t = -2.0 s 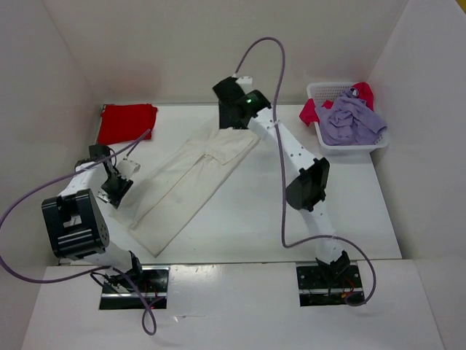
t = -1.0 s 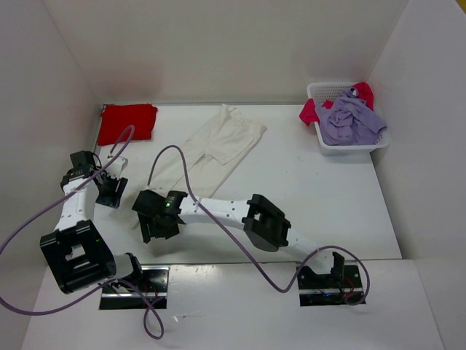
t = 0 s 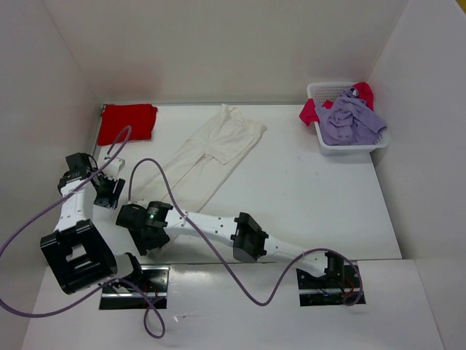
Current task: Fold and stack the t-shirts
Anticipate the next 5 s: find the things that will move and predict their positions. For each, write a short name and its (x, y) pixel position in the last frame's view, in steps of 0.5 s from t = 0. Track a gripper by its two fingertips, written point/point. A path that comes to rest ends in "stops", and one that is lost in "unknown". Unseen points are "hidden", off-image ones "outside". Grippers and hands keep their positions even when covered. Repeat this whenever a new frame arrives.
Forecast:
white t-shirt: (194, 175) (198, 174) (207, 181) (216, 185) (219, 186) (219, 187) (219, 187) (219, 187) (219, 187) (220, 183) (221, 165)
robot's left gripper: (100, 200)/(117, 205) (101, 202)/(117, 207) (119, 187)/(133, 196) (152, 179)/(161, 196) (169, 202)/(163, 223) (186, 238)/(174, 245) (186, 257)/(174, 257) (183, 254)/(182, 254) (187, 251)/(187, 251) (187, 244)/(187, 244) (193, 185)/(193, 185)
robot's right gripper: (147, 254)/(160, 247) (166, 250)/(166, 250) (208, 253)/(208, 253) (229, 257)/(242, 254) (229, 253)/(245, 253) (239, 244)/(254, 247) (241, 244)/(256, 246) (242, 249)/(257, 250) (244, 257)/(246, 257) (246, 249)/(246, 249) (247, 203)/(247, 203)

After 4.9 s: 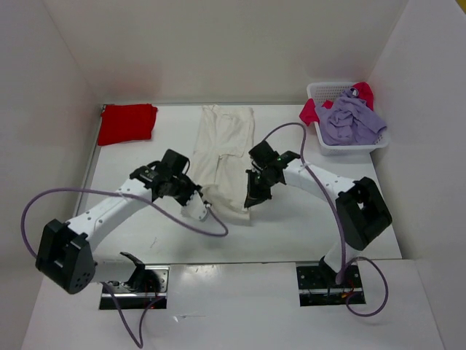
white t-shirt: (221, 166) (221, 160) (222, 156) (222, 155) (222, 155) (222, 155) (222, 155) (222, 155) (222, 155) (220, 158) (218, 191)
robot's left gripper: (194, 189)/(194, 189) (197, 158)/(197, 158) (199, 152)/(199, 152) (194, 151)/(193, 157) (179, 145)/(179, 155) (178, 145)/(177, 158) (185, 187)/(175, 203) (190, 185)/(182, 199) (188, 191)/(187, 192) (190, 202)/(190, 202) (186, 230)/(186, 230)
robot's right gripper: (246, 206)/(246, 206) (249, 169)/(249, 169) (250, 163)/(250, 163) (257, 152)/(260, 152) (237, 181)/(237, 181) (236, 135)/(236, 135) (250, 166)/(261, 166) (245, 193)/(260, 197) (240, 197)/(249, 199) (246, 206)/(246, 206) (247, 241)/(247, 241)

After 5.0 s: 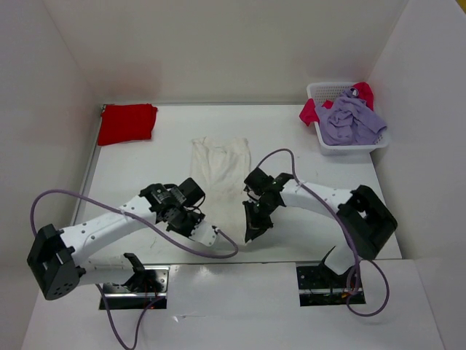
white t-shirt: (218, 191) (215, 200) (214, 194) (215, 186) (214, 185) (212, 181) stops
robot's left gripper: (187, 229)/(187, 229) (184, 223)/(184, 223) (179, 183)/(179, 183) (188, 161)/(188, 161) (192, 157)/(193, 158) (184, 156)/(184, 156) (179, 141)/(184, 145) (183, 160)/(187, 163) (168, 146)/(175, 150) (175, 171)/(187, 175) (184, 178)/(194, 182)
robot's right gripper: (247, 240)/(247, 240) (242, 237)/(242, 237) (242, 199)/(242, 199) (245, 183)/(245, 183) (242, 167)/(249, 173) (248, 150)/(248, 150) (237, 163)/(237, 163) (236, 160)/(236, 160) (238, 159)/(238, 159) (240, 143)/(248, 145) (249, 150)/(258, 151)

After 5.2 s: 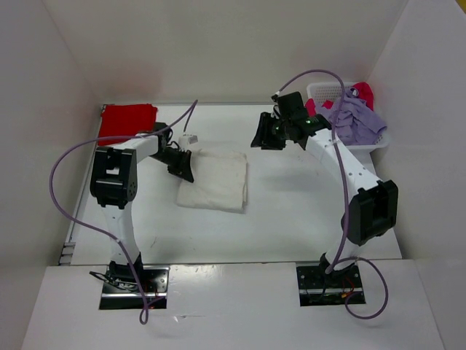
white t-shirt: (213, 181) (201, 172) (166, 137) (148, 118) (136, 119) (129, 120) stops
purple t-shirt: (349, 121) (349, 121) (349, 121) (349, 121) (349, 121) (349, 121) (349, 121) (349, 121) (349, 113) (326, 110) (250, 184)
robot's left gripper: (192, 181)/(193, 182) (180, 168)/(180, 168) (151, 123)/(151, 123) (128, 100)/(128, 100) (110, 107)/(110, 107) (78, 111)/(90, 114) (161, 81)/(171, 89) (213, 119)/(219, 127) (220, 132)/(227, 140) (196, 130)/(206, 143) (155, 116)/(172, 130)
robot's right gripper: (252, 145)/(262, 147) (268, 136)/(277, 139) (273, 136)/(282, 139) (276, 138)/(285, 142) (275, 143)/(284, 146) (281, 135)/(300, 141) (346, 92)/(369, 105) (338, 128)/(350, 135) (350, 113)/(350, 113) (334, 60)/(334, 60) (264, 131)/(287, 135)

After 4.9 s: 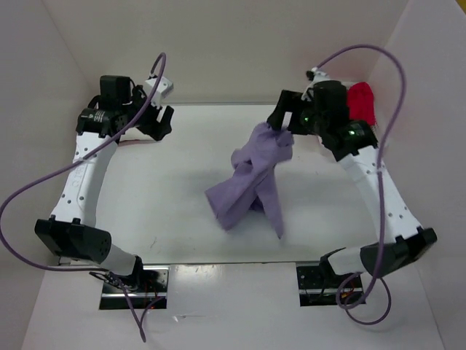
purple t-shirt: (251, 180) (246, 198) (246, 198) (245, 197) (237, 183) (228, 168) (231, 163) (230, 180) (230, 180) (230, 179) (227, 173)
robot's left gripper: (155, 116)/(171, 129) (189, 148)/(198, 163) (218, 198)/(221, 219) (232, 210)/(233, 220) (204, 158)/(204, 158) (143, 111)/(143, 111) (186, 162)/(189, 171) (185, 174)/(190, 199) (169, 174)/(180, 190) (170, 180)/(179, 192) (167, 179)/(167, 179)
robot's right gripper: (269, 118)/(293, 121) (265, 178)/(288, 184) (259, 221)/(282, 227) (275, 225)/(275, 225) (289, 140)/(289, 140) (301, 127)/(301, 127) (281, 98)/(285, 98) (265, 111)/(291, 113) (238, 225)/(256, 224) (214, 241)/(234, 236) (228, 220)/(228, 220)

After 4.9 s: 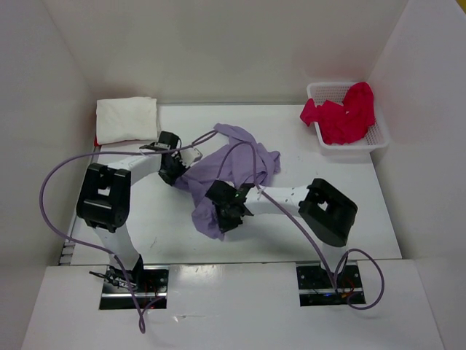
purple t-shirt: (229, 176) (218, 161) (210, 158) (208, 179) (208, 181) (210, 181) (215, 173) (215, 173) (222, 160) (233, 139) (244, 119)
robot's left gripper: (173, 182)/(173, 182) (129, 107)/(129, 107) (149, 194)/(149, 194) (146, 206)/(150, 227) (149, 182)/(155, 199) (154, 160)/(163, 176) (165, 133)/(176, 150) (149, 202)/(147, 224) (146, 212)/(146, 212) (122, 86)/(122, 86) (94, 90)/(94, 90)
robot's right gripper: (223, 230)/(223, 230) (289, 116)/(289, 116) (287, 194)/(287, 194) (288, 199)/(288, 199) (296, 190)/(296, 190) (308, 196)/(308, 196) (294, 197)/(294, 197) (286, 193)/(286, 193) (286, 193)/(286, 193) (330, 61)/(330, 61) (360, 76)/(360, 76)

